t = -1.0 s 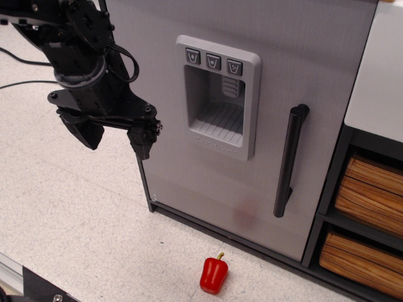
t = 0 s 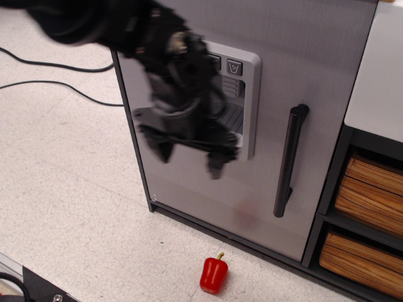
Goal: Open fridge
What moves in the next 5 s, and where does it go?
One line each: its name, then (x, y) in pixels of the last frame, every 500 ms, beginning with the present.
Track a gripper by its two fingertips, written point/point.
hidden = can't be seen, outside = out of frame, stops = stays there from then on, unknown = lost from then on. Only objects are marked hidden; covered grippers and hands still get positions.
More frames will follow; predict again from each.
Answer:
grey fridge door with black handle: (230, 115) (230, 115) (230, 115) (230, 115) (229, 117) (220, 127) (215, 132) (217, 130) stops
black robot gripper: (165, 162)/(215, 179) (235, 151)/(284, 167) (272, 149)/(317, 164) (277, 149)/(312, 160) (277, 153)/(296, 159) (253, 178)/(275, 188) (237, 199)/(276, 216) (295, 243)/(349, 268) (344, 237)/(395, 265) (341, 200)/(389, 224) (320, 185)/(368, 210)

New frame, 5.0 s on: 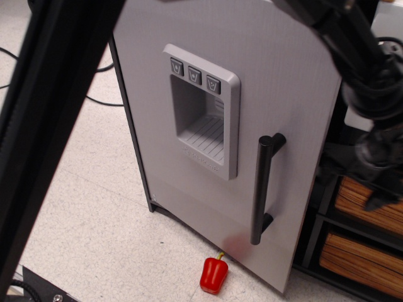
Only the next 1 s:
grey fridge door with black handle: (218, 129) (198, 140) (166, 154)
black robot gripper: (320, 185)/(368, 210) (277, 192)/(323, 216) (205, 184)/(253, 206)

